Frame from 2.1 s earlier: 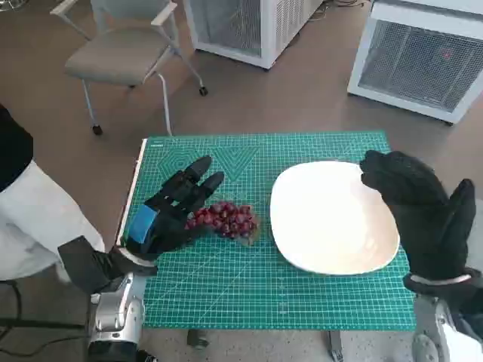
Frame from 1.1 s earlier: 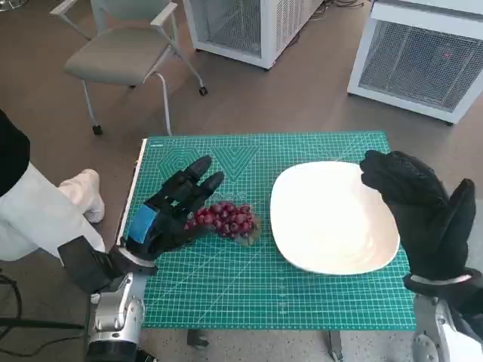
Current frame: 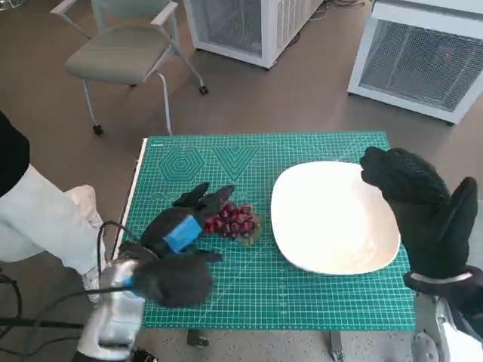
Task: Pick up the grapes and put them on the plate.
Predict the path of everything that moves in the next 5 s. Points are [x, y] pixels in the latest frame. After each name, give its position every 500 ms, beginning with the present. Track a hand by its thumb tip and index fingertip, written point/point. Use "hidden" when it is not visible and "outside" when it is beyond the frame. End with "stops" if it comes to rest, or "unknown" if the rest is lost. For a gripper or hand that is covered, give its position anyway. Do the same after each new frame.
bunch of red grapes: [222, 221] [222, 221] [222, 221] [222, 221] [222, 221] [222, 221] [221, 221] [220, 220] [220, 219] [221, 207] [223, 195]
left black-gloved robot hand: [221, 258]/[232, 188] [220, 260]/[239, 192] [219, 249]/[241, 191] [219, 244]/[244, 194] [220, 240]/[246, 197] [221, 238]/[248, 198] [223, 236]/[248, 200] [223, 234]/[247, 202] [224, 232]/[246, 204] [226, 218]/[248, 190] [228, 205]/[248, 175]

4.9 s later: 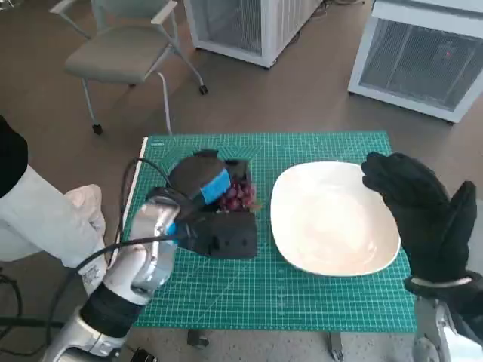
bunch of red grapes: [222, 197] [226, 187] [239, 188] [293, 164] [333, 162] [338, 183] [335, 207] [332, 232] [328, 236] stops
left black-gloved robot hand: [227, 207]/[248, 177] [230, 197]/[252, 164] [242, 197]/[265, 165] [296, 174]/[323, 140] [335, 172]/[366, 137] [342, 180]/[374, 141] [340, 190]/[374, 145] [339, 200]/[374, 150] [323, 183]/[356, 122] [288, 178]/[302, 111] [252, 190]/[252, 128]
right black-gloved robot hand: [469, 183]/[372, 156] [469, 184]/[372, 156] [470, 183]/[373, 156] [479, 188]/[381, 157] [481, 202]/[390, 162] [481, 207]/[394, 163] [481, 210]/[397, 162] [481, 213]/[399, 162] [481, 212]/[396, 163] [481, 208]/[393, 162] [481, 202]/[390, 161]

